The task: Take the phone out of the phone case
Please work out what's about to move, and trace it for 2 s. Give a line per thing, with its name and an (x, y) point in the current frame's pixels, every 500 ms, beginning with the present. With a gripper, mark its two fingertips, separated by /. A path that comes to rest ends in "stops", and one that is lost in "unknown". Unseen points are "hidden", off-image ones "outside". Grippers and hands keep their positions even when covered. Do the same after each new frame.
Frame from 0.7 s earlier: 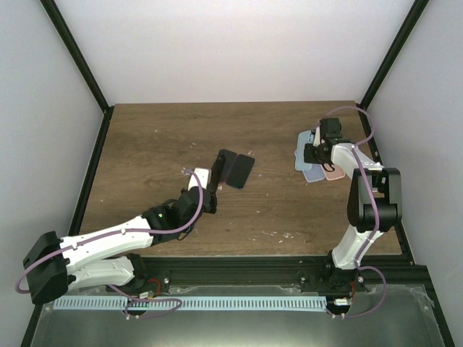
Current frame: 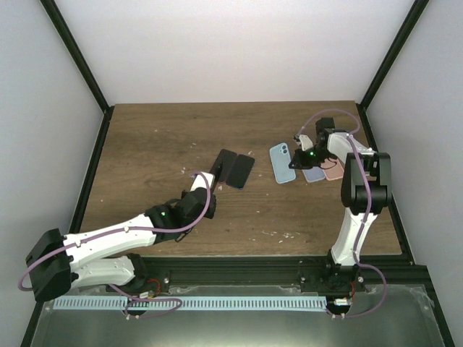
black phone: (215, 180) hidden (220, 201) stops
robot's left gripper: (209, 190)/(210, 191) (211, 198)/(212, 199) (218, 212)/(218, 212) (215, 214)/(225, 225) (214, 203)/(235, 215)
robot's right gripper: (290, 167)/(291, 167) (290, 165)/(297, 164) (289, 156)/(297, 154) (288, 154)/(297, 151) (293, 149)/(305, 145)

